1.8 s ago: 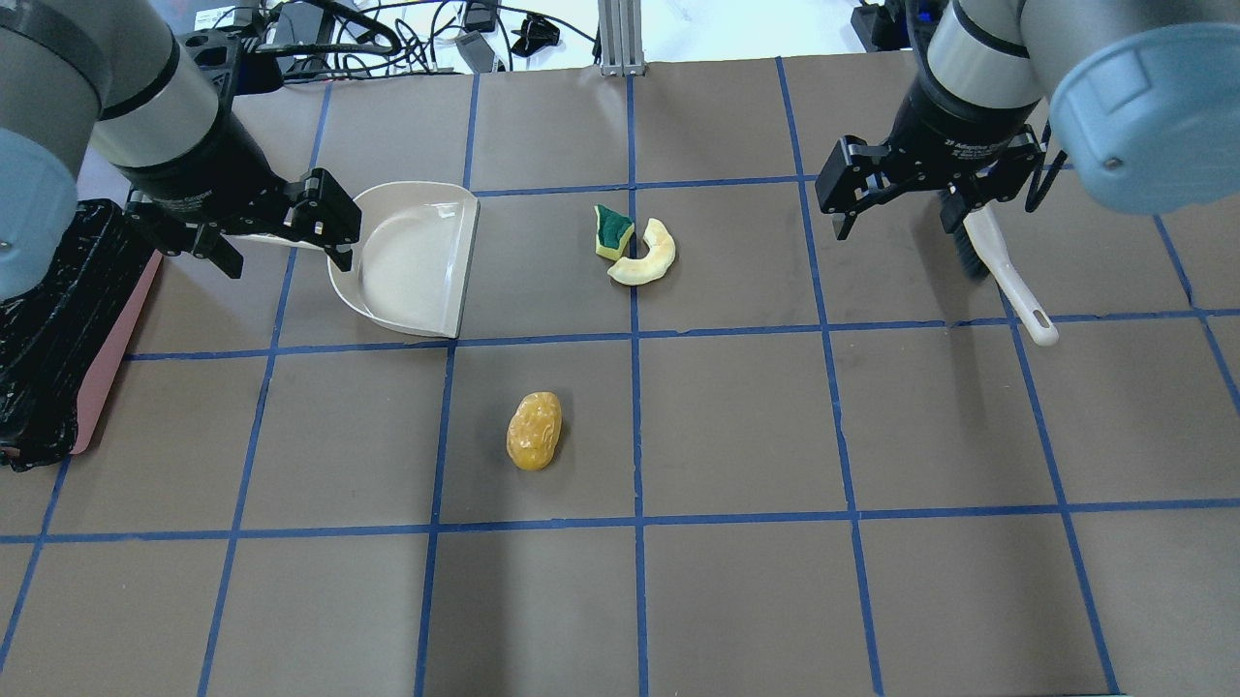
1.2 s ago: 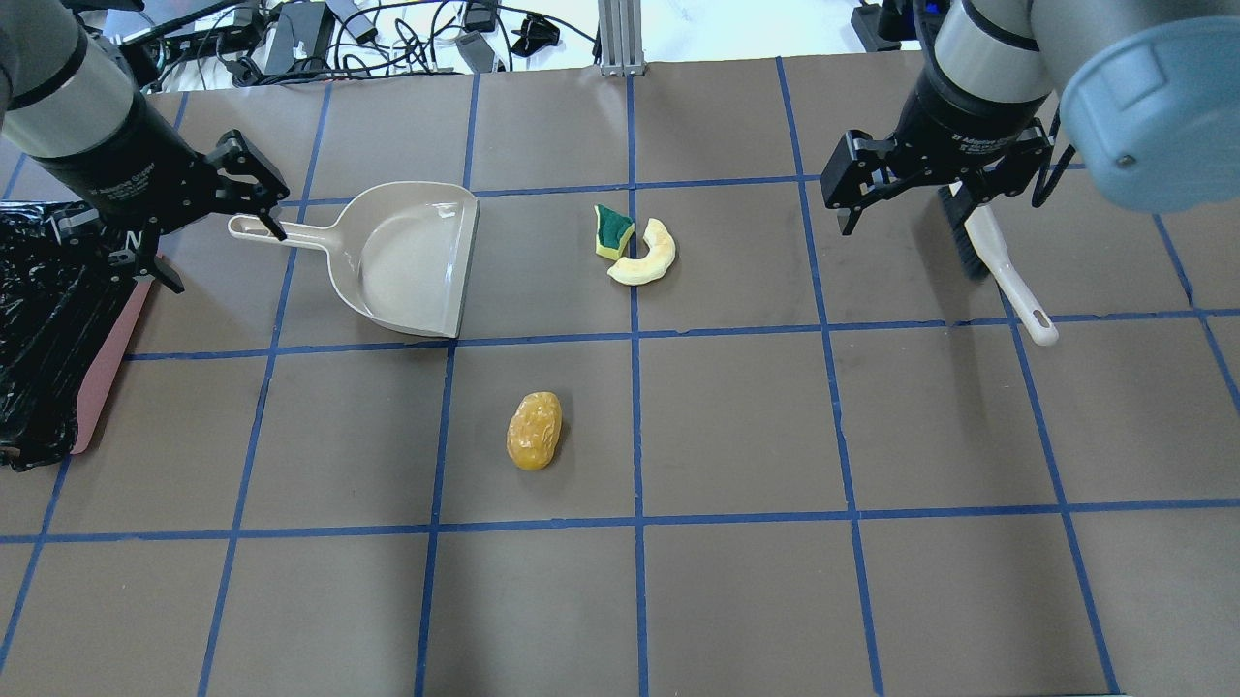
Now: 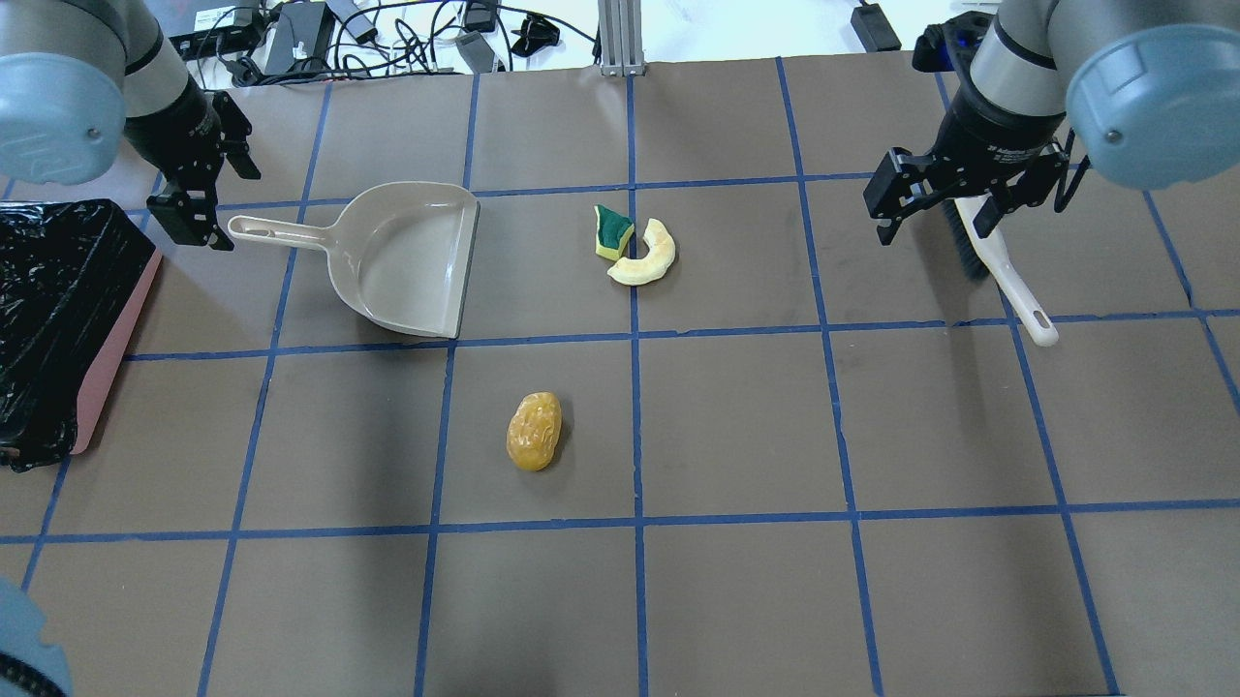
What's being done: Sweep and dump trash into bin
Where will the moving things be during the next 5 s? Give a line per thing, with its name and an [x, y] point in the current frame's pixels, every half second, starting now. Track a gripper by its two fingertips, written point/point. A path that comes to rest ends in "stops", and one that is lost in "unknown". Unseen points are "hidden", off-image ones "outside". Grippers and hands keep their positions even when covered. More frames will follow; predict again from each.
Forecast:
beige dustpan: [387, 256] [387, 256] [387, 256] [387, 256] [387, 256] [387, 256] [388, 255] [399, 250] [429, 237] [458, 225] [478, 225]
robot's left gripper: [227, 250]/[252, 185] [244, 219]/[265, 161] [257, 238]/[278, 187] [256, 247]/[280, 196] [262, 252]/[285, 201] [268, 262]/[287, 212] [268, 252]/[276, 232] [272, 247]/[277, 228] [288, 224]/[291, 204] [334, 224]/[337, 204] [361, 230]/[363, 210]
robot's right gripper: [886, 238]/[975, 232] [996, 232]/[1079, 221] [1013, 255]/[1092, 242] [996, 279]/[1071, 266] [998, 295]/[1069, 284] [1008, 318]/[1067, 314] [1007, 338]/[1073, 335] [1002, 321]/[1067, 319] [990, 307]/[1052, 306] [990, 304]/[1051, 303] [998, 299]/[1045, 299]

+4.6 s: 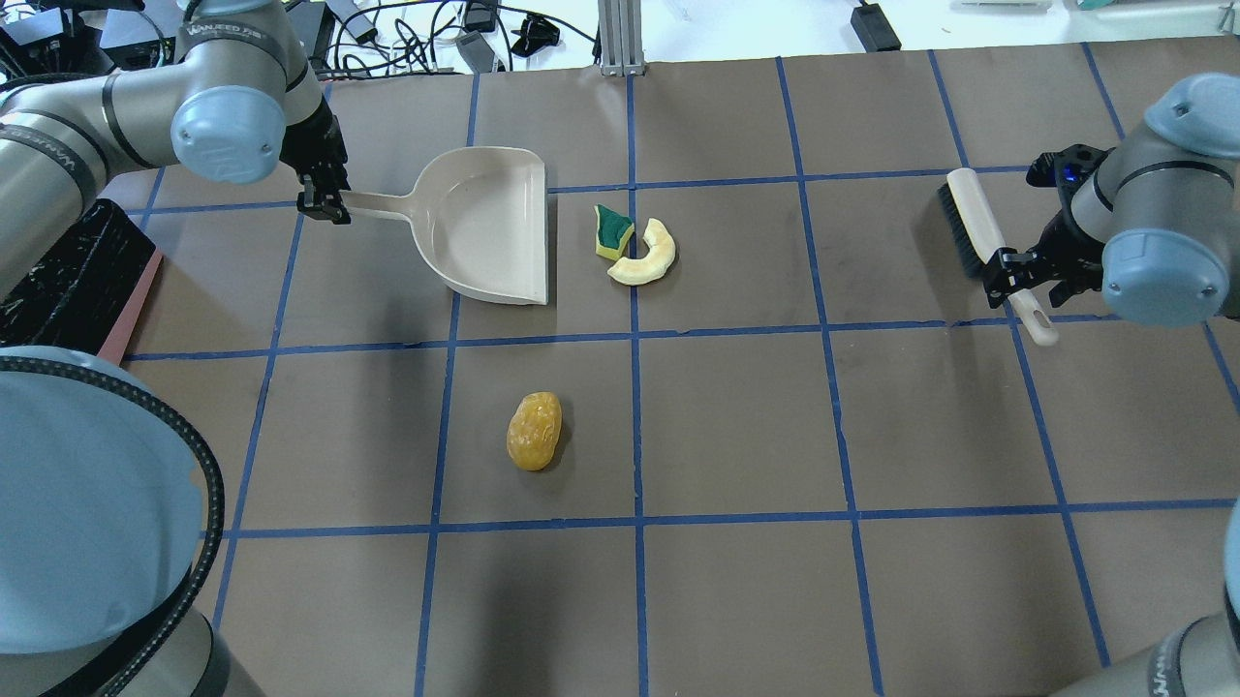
beige dustpan: [463, 223] [482, 225] [497, 228] [504, 232] [505, 233] [505, 234] [506, 234] [507, 234] [508, 234] [511, 234] [520, 236]
white hand brush with black bristles: [990, 250] [990, 250] [990, 250] [988, 244] [981, 218] [975, 192] [931, 179] [845, 188] [760, 211] [695, 248] [650, 275]
pale yellow curved bread piece: [647, 256] [647, 256] [647, 256] [647, 256] [647, 256] [647, 256] [647, 256] [647, 256] [647, 256] [642, 256] [609, 257]
robot's left gripper: [341, 224]/[344, 204] [365, 230]/[367, 210] [382, 230]/[383, 211] [391, 234]/[392, 214] [391, 234]/[393, 214] [391, 233]/[393, 213] [391, 235]/[393, 215] [392, 235]/[394, 216] [394, 234]/[395, 214] [397, 234]/[398, 214] [407, 235]/[408, 216]
robot's right gripper: [992, 301]/[1052, 300] [998, 300]/[1044, 300] [997, 305]/[1038, 306] [1006, 305]/[1026, 305] [1010, 297]/[1030, 297] [1014, 260]/[1035, 258] [934, 239]/[955, 238] [849, 238]/[869, 238] [761, 261]/[781, 261] [687, 295]/[708, 296] [645, 320]/[665, 321]

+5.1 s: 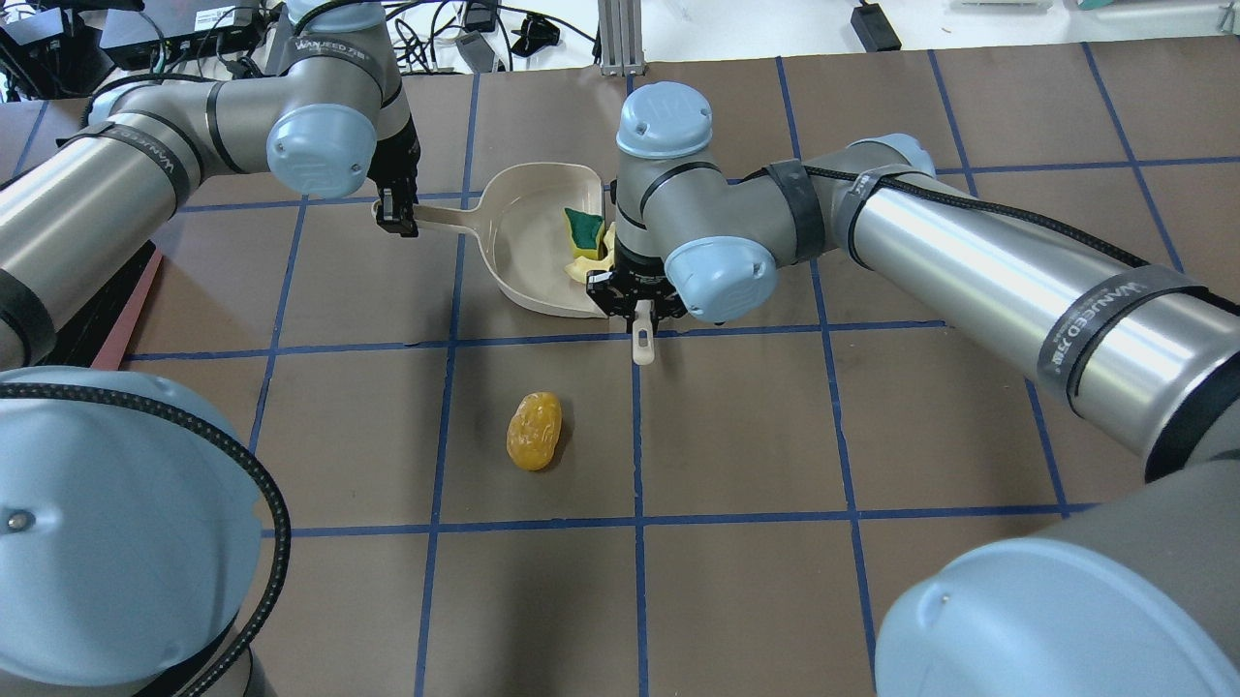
beige dustpan: [523, 236] [546, 240] [567, 242] [574, 231] [548, 217] [491, 233] [422, 272] [395, 318] [373, 364] [353, 407] [355, 424]
white hand brush with black bristles: [639, 283] [612, 281] [625, 237] [710, 190] [840, 164] [922, 176] [955, 209] [972, 222] [987, 231] [1000, 241] [1000, 246]
green and yellow sponge piece: [583, 232] [550, 243] [561, 239] [565, 229] [537, 215] [481, 230] [416, 269] [388, 312] [364, 356] [343, 397] [345, 418]
pale yellow curved bread piece: [599, 257] [571, 265] [579, 260] [585, 249] [558, 237] [501, 254] [432, 294] [404, 337] [381, 381] [361, 422] [364, 441]
robot's left gripper: [411, 237]/[412, 217] [435, 244]/[437, 225] [459, 244]/[464, 225] [464, 239]/[468, 220] [432, 224]/[436, 204] [361, 225]/[367, 203] [287, 275]/[297, 251] [254, 338]/[263, 314] [234, 379]/[243, 354] [215, 411]/[222, 386] [216, 438]/[221, 412]
robot's right gripper: [631, 327]/[651, 328] [597, 331]/[617, 332] [608, 284]/[629, 286] [694, 240]/[716, 244] [839, 217]/[861, 219] [935, 235]/[957, 236] [960, 265]/[981, 265] [984, 270]/[1005, 270] [1007, 288]/[1027, 289] [1010, 293]/[1031, 295] [1008, 301]/[1029, 302]

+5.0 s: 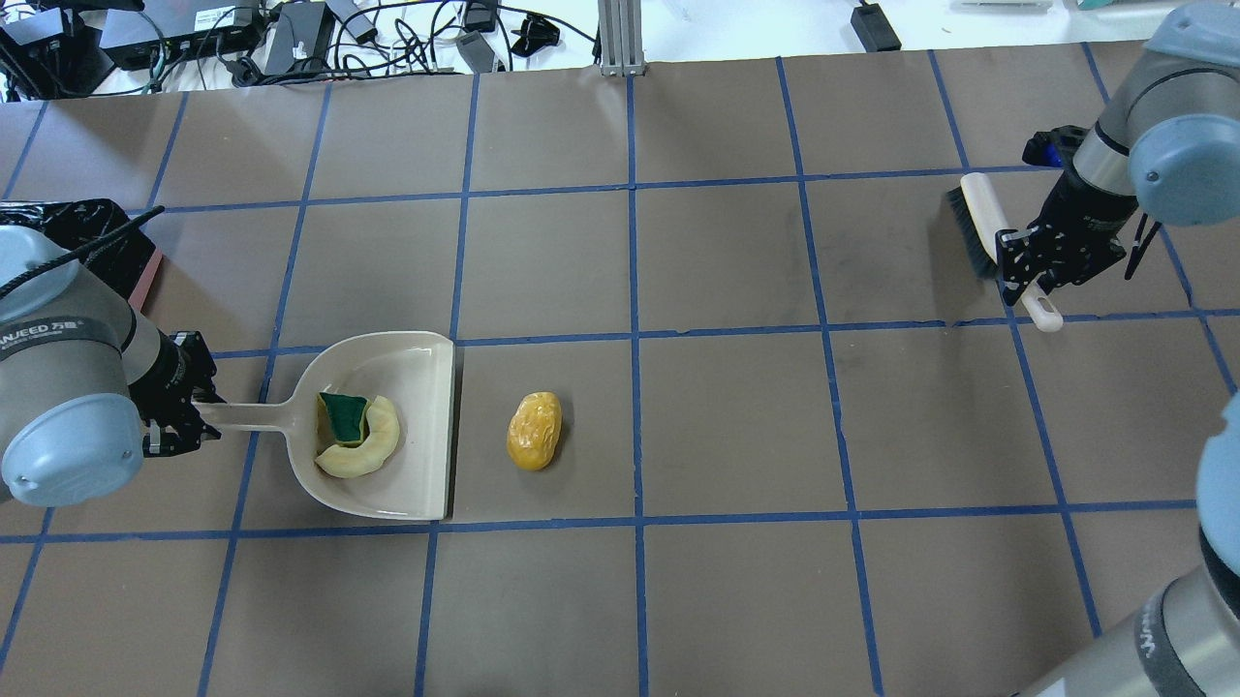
beige dustpan: [355, 424] [370, 439] [400, 433] [412, 430] stops
white hand brush with black bristles: [1000, 246] [996, 260] [998, 265] [998, 269] [998, 269] [998, 269] [998, 269] [984, 264] [942, 247] [889, 237] [744, 285]
green and yellow sponge piece: [345, 418] [358, 435] [390, 430] [402, 426] stops
pale yellow curved bread piece: [364, 441] [379, 458] [411, 451] [424, 447] stops
robot's left gripper: [216, 438]/[221, 412] [229, 459]/[234, 433] [265, 454]/[269, 428] [279, 450]/[282, 424] stops
robot's right gripper: [1008, 301]/[1029, 302] [1005, 317]/[1025, 318] [997, 317]/[1037, 319] [990, 309]/[1052, 312] [998, 286]/[1073, 289] [998, 286]/[1072, 289] [988, 310]/[1061, 313] [986, 328]/[1047, 330] [995, 320]/[1016, 321] [889, 296]/[910, 295] [757, 348]/[778, 344]

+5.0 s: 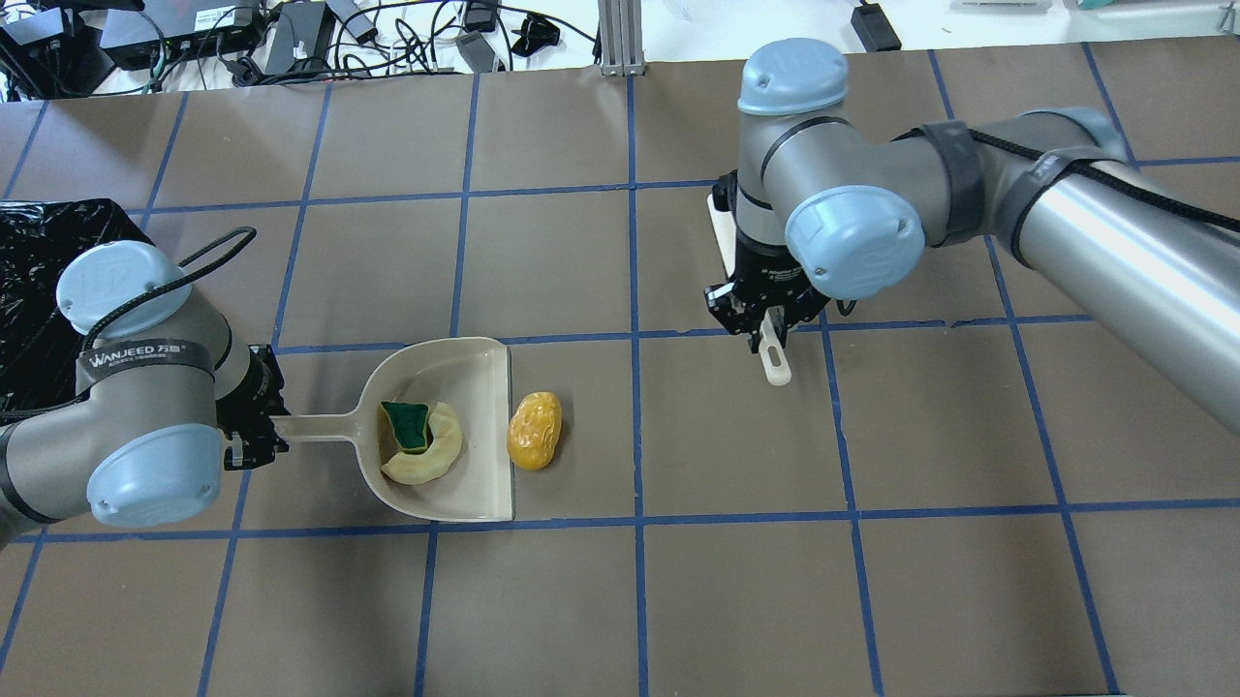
beige dustpan: [417, 430] [418, 428] [430, 420] [452, 417] [477, 414] [507, 401] [522, 381] [479, 298] [391, 242] [261, 218] [139, 202]
white hand brush with black bristles: [744, 285] [669, 383] [605, 427] [549, 441] [550, 406] [623, 360] [713, 314] [820, 262] [917, 226] [945, 226] [959, 229]
green and yellow sponge piece: [407, 426] [409, 425] [419, 416] [439, 410] [462, 403] [494, 391] [510, 371] [469, 295] [381, 240] [254, 216] [134, 200]
pale yellow curved bread piece: [428, 447] [430, 446] [442, 439] [458, 435] [480, 432] [513, 416] [527, 397] [487, 322] [400, 267] [268, 246] [145, 232]
orange-yellow potato: [535, 430] [535, 429] [538, 424] [505, 413] [516, 406] [566, 400] [582, 378] [543, 296] [453, 234] [320, 211] [195, 198]
robot's left gripper: [283, 451]/[286, 426] [282, 450]/[285, 424] [287, 446]/[289, 420] [320, 437]/[323, 411] [344, 434]/[347, 409] [383, 414]/[387, 389] [400, 401]/[405, 376] [353, 314]/[359, 289] [264, 273]/[271, 249] [131, 249]/[141, 224] [0, 230]/[12, 205]
robot's right gripper: [757, 348]/[778, 344] [674, 451]/[697, 449] [599, 503]/[622, 503] [530, 508]/[553, 510] [524, 472]/[547, 474] [619, 429]/[643, 429] [714, 384]/[738, 382] [834, 318]/[858, 319] [920, 284]/[942, 284] [944, 285]/[966, 287] [969, 290]/[990, 289]

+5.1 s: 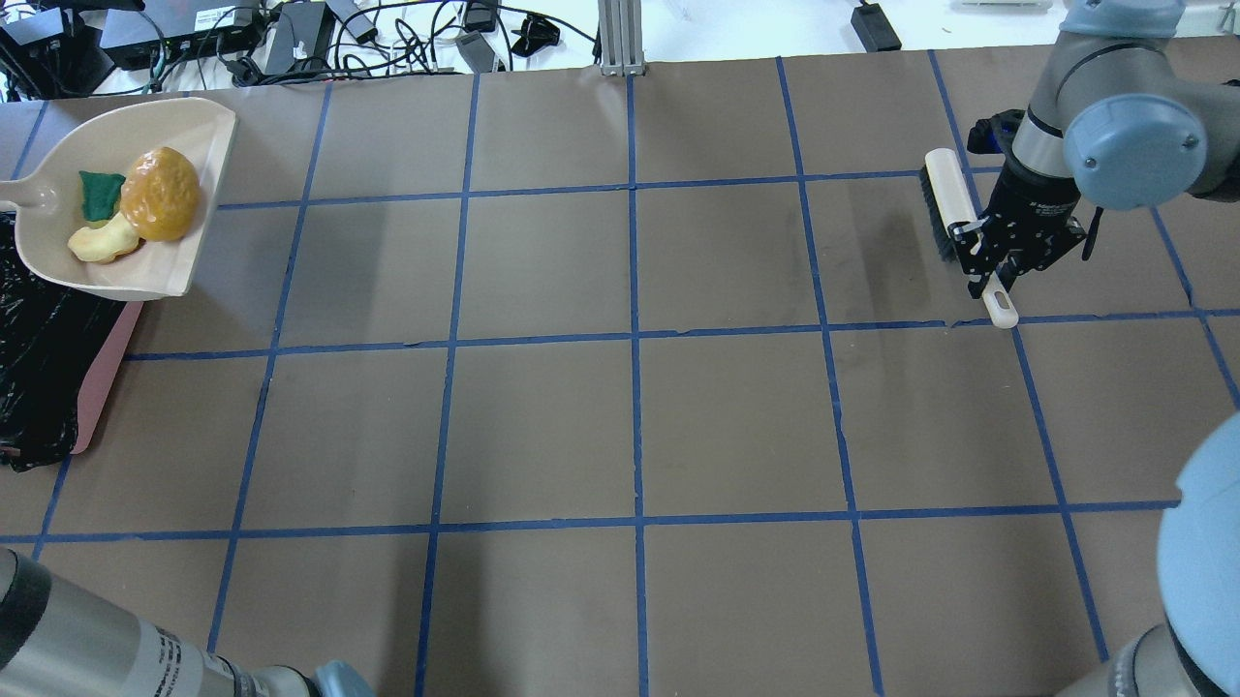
beige dustpan: [105, 197] [24, 201] [8, 211] [0, 195] hidden hidden hidden hidden hidden hidden hidden
white hand brush with black bristles: [963, 230] [972, 243] [982, 250] [984, 254] [993, 265] stops
green and yellow sponge piece: [101, 196] [19, 197] hidden hidden hidden hidden hidden hidden hidden hidden hidden
pale yellow curved bread piece: [110, 228] [27, 232] hidden hidden hidden hidden hidden hidden hidden [50, 304] [50, 304]
orange-yellow potato: [161, 194] [72, 200] [16, 215] hidden hidden hidden [27, 323] hidden hidden hidden hidden
robot's right gripper: [975, 293]/[996, 292] [984, 302]/[1004, 302] [995, 309]/[1016, 308] [996, 312]/[1017, 312] [988, 310]/[1030, 310] [985, 294]/[1052, 293] [1001, 238]/[1083, 236] [1017, 191]/[1110, 190] [968, 189]/[1060, 185] [907, 178]/[998, 173] [863, 179]/[955, 178]

